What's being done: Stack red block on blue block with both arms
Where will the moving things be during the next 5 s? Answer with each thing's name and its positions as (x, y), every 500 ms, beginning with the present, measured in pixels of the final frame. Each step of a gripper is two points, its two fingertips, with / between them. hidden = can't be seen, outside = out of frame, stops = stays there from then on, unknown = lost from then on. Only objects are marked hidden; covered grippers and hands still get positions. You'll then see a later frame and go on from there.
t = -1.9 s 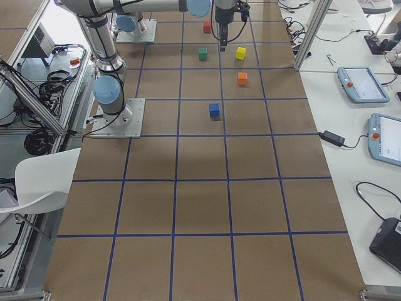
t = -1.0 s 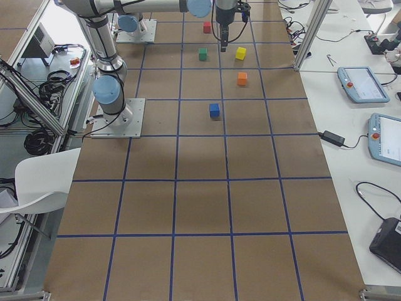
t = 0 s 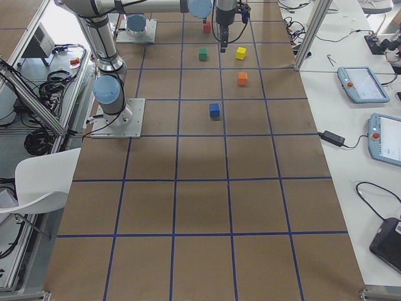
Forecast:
red block: (207, 28) (207, 27) (208, 28) (212, 39) (217, 50) (221, 60) (219, 66) (217, 71) stops
left gripper: (205, 24)/(205, 19) (206, 26)/(206, 21) (207, 29)/(207, 25) (211, 39)/(211, 35) (216, 50)/(216, 46) (220, 60)/(220, 56) (217, 64)/(217, 58) (215, 63)/(215, 57) (218, 50)/(218, 43) (218, 41)/(218, 35) outside
right gripper: (223, 52)/(222, 45) (223, 52)/(222, 45) (223, 53)/(222, 45) (223, 53)/(222, 45) (223, 53)/(222, 45) (223, 53)/(222, 45) (223, 52)/(222, 45) (221, 53)/(221, 45) (216, 56)/(216, 49) (215, 60)/(215, 53) (216, 67)/(216, 59)

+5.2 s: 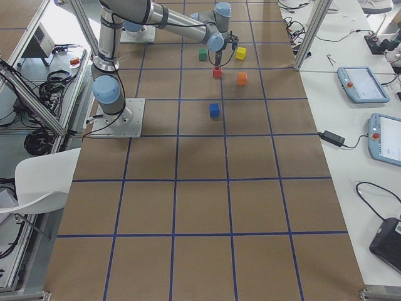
red block: (217, 71) (218, 72) (219, 73) (221, 77) (223, 83) (222, 90) (220, 96) (218, 102) (217, 103) stops
right gripper: (217, 70)/(217, 63) (217, 71)/(217, 65) (217, 73)/(217, 68) (219, 77)/(219, 73) (222, 85)/(221, 80) (221, 91)/(221, 86) (219, 97)/(218, 92) (216, 103)/(216, 98) (215, 104)/(215, 99) stops

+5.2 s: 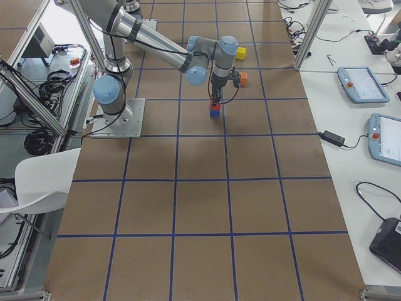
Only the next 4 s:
right gripper: (214, 106)/(214, 101) (213, 106)/(213, 101) (217, 100)/(217, 94) (221, 93)/(221, 86) (225, 85)/(225, 77) (223, 62)/(223, 54) (222, 50)/(221, 42) stops

